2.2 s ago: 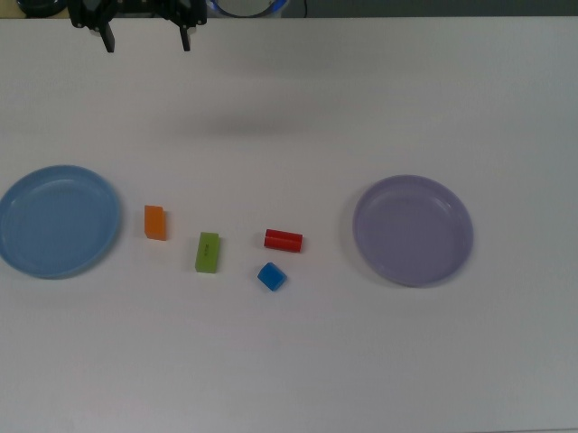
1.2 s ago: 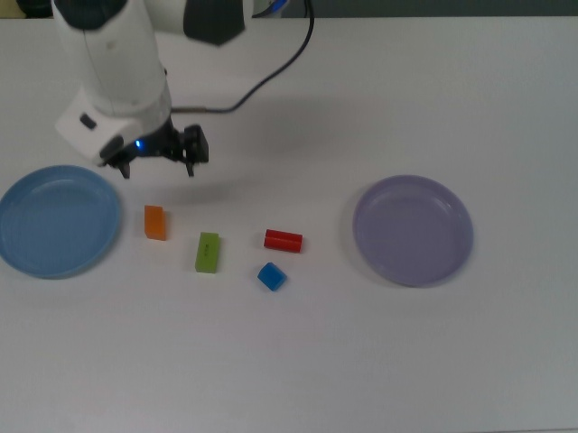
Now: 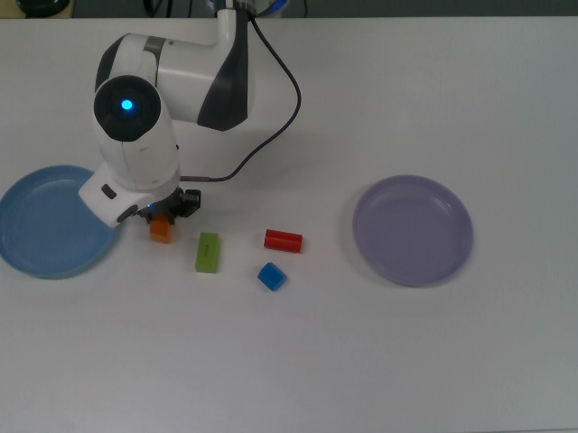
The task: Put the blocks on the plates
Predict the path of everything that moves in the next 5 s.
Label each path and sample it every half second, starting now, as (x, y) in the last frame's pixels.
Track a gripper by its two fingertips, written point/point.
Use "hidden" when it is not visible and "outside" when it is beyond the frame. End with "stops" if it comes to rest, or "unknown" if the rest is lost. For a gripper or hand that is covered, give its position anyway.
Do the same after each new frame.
orange block: (161, 226) (99, 216) (64, 216) (73, 216) stops
green block: (208, 253) (208, 253) (208, 253) (208, 253) (208, 253) (204, 255) (197, 260) (194, 264) (194, 264) (194, 264) (185, 258)
gripper: (152, 220)/(171, 220) (94, 207)/(114, 210) (56, 206)/(75, 210) (59, 210)/(100, 217) (139, 223)/(194, 227) (172, 239)/(217, 241) (180, 243)/(196, 244) (168, 245)/(197, 243) (154, 272)/(208, 256) (179, 279)/(216, 265) (183, 274)/(201, 268)

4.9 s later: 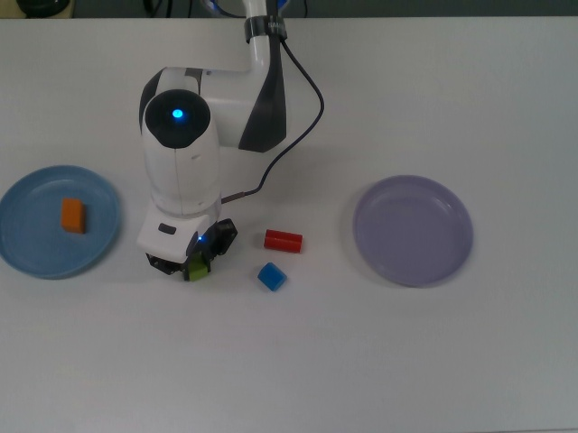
green block: (194, 262) (135, 241) (45, 211) (29, 208) (27, 212) stops
blue cube: (272, 277) (272, 277) (272, 277) (272, 277) (272, 277) (272, 277) (272, 277) (271, 277) (270, 278) (275, 277) (314, 262)
gripper: (187, 276)/(205, 269) (131, 256)/(151, 251) (32, 218)/(54, 218) (5, 207)/(39, 208) (49, 226)/(107, 221) (164, 249)/(220, 236) (249, 264)/(299, 242) (258, 284)/(302, 264) (256, 285)/(279, 274) (257, 286)/(276, 278) (310, 266)/(329, 257)

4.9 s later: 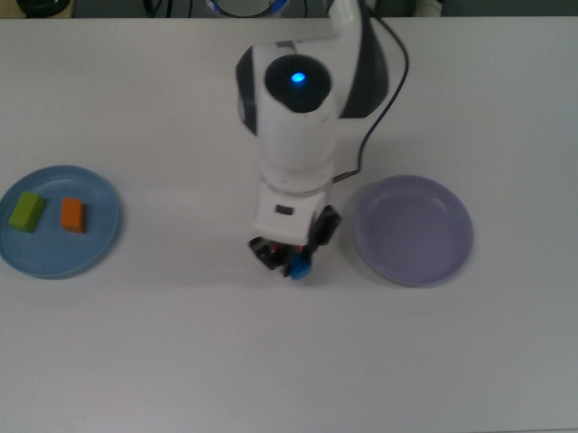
blue cube: (298, 266) (372, 248) (381, 244) stops
red cylinder: (284, 241) (284, 241) (284, 241) (284, 241) (284, 241) (284, 241) (283, 242) (310, 235) (370, 214) (395, 209) (384, 221)
gripper: (283, 273)/(302, 264) (379, 248)/(398, 238) (375, 241)/(405, 228) (314, 230)/(361, 220) (248, 221)/(301, 217) (253, 224)/(305, 224) (260, 241)/(306, 243) (266, 244)/(302, 245) (380, 209)/(416, 201) (378, 213)/(413, 204) (370, 200)/(420, 190)

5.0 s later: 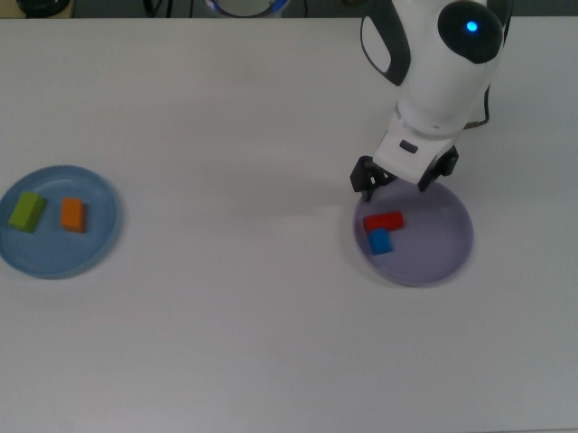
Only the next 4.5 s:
gripper: (369, 198)/(420, 189) (251, 137)/(314, 141) (166, 66)/(233, 75) (160, 39)/(227, 47) (167, 42)/(233, 49) (168, 46)/(234, 53) (161, 55)/(227, 63) (162, 61)/(227, 68) (162, 61)/(227, 68) unknown

